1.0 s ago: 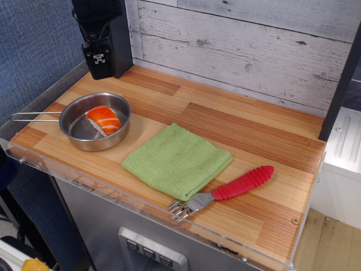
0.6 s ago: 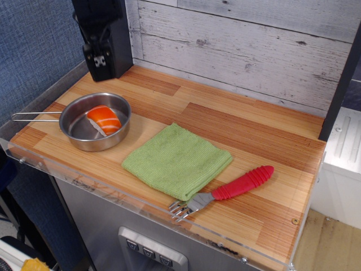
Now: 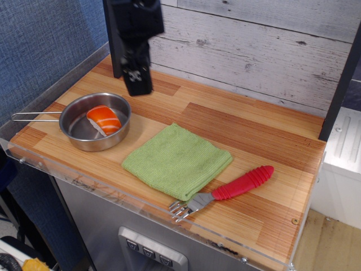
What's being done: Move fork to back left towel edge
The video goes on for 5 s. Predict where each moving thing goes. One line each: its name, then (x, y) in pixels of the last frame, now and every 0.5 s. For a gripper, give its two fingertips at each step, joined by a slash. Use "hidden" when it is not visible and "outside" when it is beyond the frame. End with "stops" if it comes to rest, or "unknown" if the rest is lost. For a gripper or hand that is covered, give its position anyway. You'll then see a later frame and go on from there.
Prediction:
red-handled fork: (224, 193) (224, 193) (224, 193) (224, 193) (224, 193) (224, 193) (224, 193) (224, 192) (223, 191) (222, 159) (201, 99)
black robot gripper: (140, 93)/(125, 74) (188, 130)/(172, 104) (235, 167)/(217, 134) (240, 195)/(219, 162) (236, 209)/(213, 176) (244, 206)/(222, 175) (252, 199)/(232, 168) (251, 197)/(236, 174) (250, 194)/(241, 180) (248, 156)/(239, 142) (228, 91)/(217, 81)

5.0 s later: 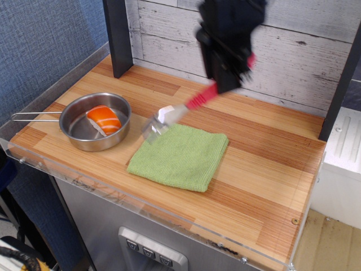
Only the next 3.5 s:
red-handled fork: (201, 99) (186, 91) (172, 83) (173, 108) (173, 126) stops
black robot gripper: (228, 91)/(217, 81) (211, 83)/(201, 74) (194, 75)/(184, 68) (196, 102)/(186, 94) (197, 123)/(186, 114) (200, 126)/(180, 108) (204, 108)/(184, 88) (201, 80)/(182, 58)

